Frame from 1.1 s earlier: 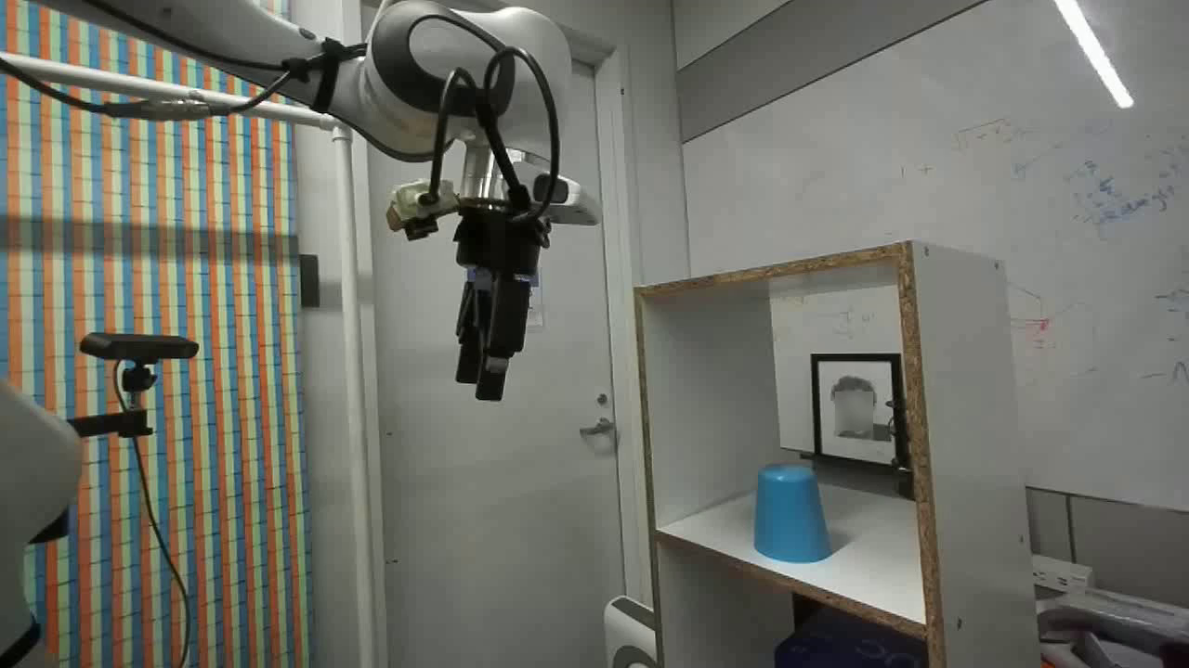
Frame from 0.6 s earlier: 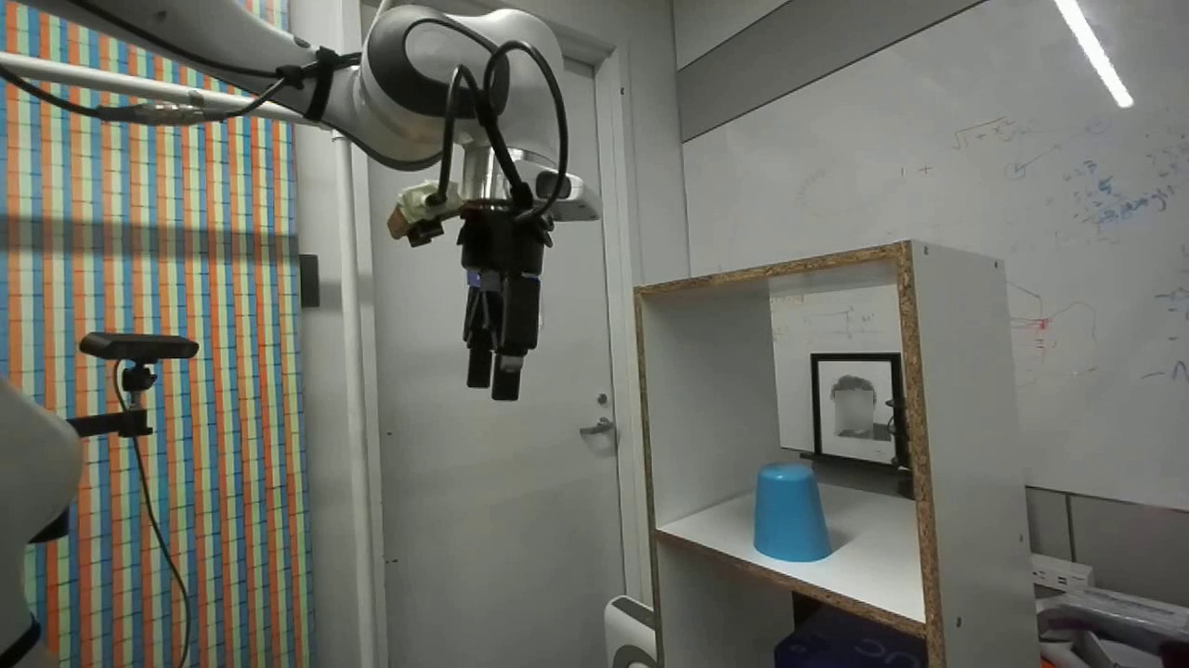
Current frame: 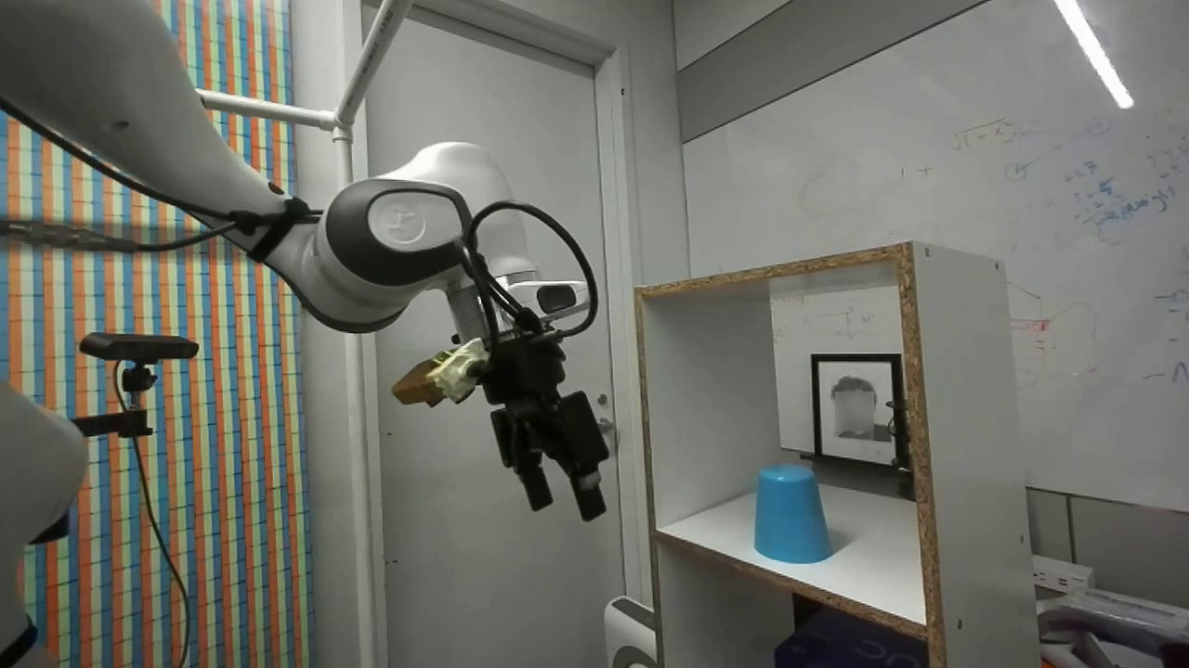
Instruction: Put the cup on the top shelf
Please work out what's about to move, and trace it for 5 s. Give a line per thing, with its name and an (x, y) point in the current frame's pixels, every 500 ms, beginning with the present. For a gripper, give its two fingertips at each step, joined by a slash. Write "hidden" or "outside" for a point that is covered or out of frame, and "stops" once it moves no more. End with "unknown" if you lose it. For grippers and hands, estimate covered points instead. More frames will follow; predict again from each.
blue plastic cup: (790, 514) (790, 514) (790, 514) (790, 514) (794, 514) (797, 514) (801, 513) (804, 512) (788, 522) (686, 576) (581, 545)
gripper: (594, 513)/(545, 507) (692, 506)/(628, 491) (725, 509)/(650, 494) (760, 498)/(688, 480) (788, 517)/(719, 491) (817, 526)/(750, 495) (829, 525)/(766, 491) (833, 522)/(784, 493) (825, 527)/(774, 503) (732, 574)/(680, 547) (605, 573)/(566, 540)

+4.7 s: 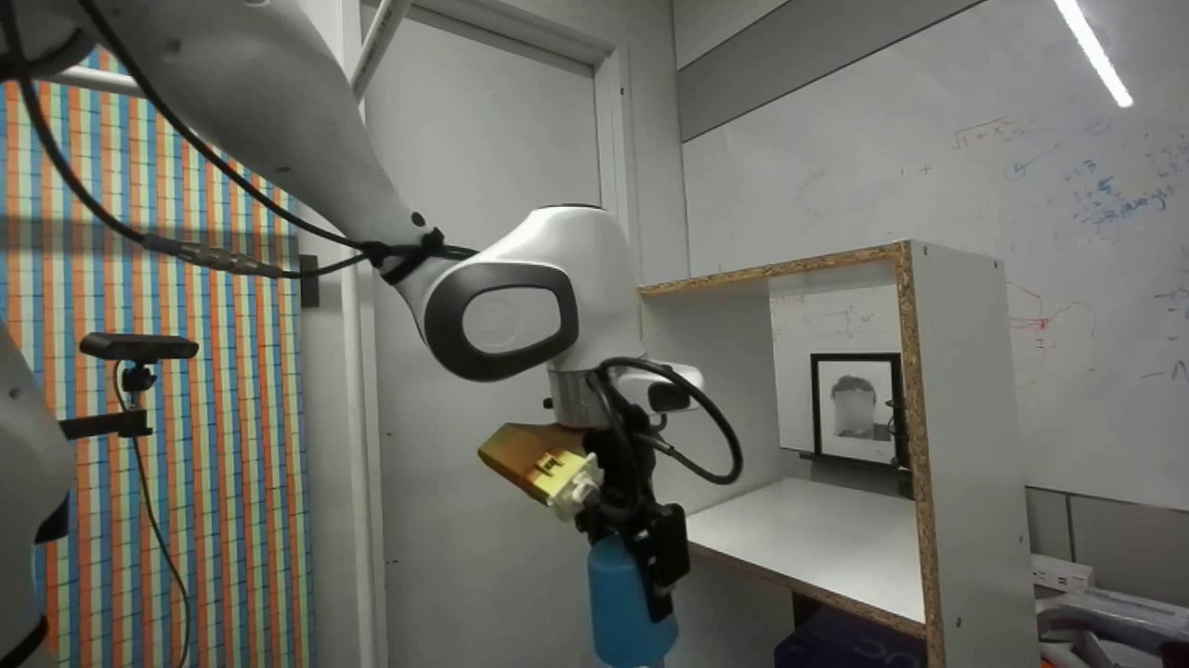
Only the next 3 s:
blue plastic cup: (632, 605) (541, 484) (541, 286) (658, 208) (746, 173) (776, 206) (778, 230)
gripper: (664, 613)/(616, 581) (568, 507)/(537, 478) (558, 271)/(540, 267) (680, 191)/(661, 192) (779, 166)/(756, 165) (800, 209)/(780, 202) (796, 242)/(778, 233)

